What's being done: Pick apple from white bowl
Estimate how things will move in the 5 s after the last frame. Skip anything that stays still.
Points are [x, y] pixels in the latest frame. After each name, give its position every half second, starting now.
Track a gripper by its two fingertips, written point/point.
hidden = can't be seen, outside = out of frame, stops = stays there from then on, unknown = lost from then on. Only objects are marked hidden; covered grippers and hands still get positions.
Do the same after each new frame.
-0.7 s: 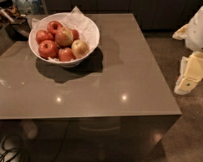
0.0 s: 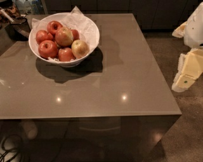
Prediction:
robot gripper: [177, 90]/[174, 34] [159, 74]/[162, 23] [137, 65]/[144, 17] [121, 61]/[131, 15] [114, 58]/[124, 12] [100, 52]/[108, 8] [88, 47]/[95, 6] [82, 48]/[90, 8] [77, 48]/[84, 9] [72, 47]/[80, 12] [72, 49]/[80, 16]

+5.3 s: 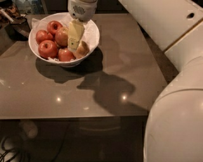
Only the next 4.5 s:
yellow apple: [80, 49] [80, 49] [80, 49] [80, 49] [80, 49] [80, 49] [81, 49] [80, 48] [81, 45] [82, 36]
robot gripper: [72, 51]/[81, 20] [74, 52]/[84, 24] [74, 52]/[85, 26] [73, 53]/[85, 28] [72, 55]/[83, 31] [72, 58]/[84, 35] [75, 58]/[84, 40] [75, 57]/[84, 39] [76, 54]/[85, 36] [78, 47]/[87, 27]

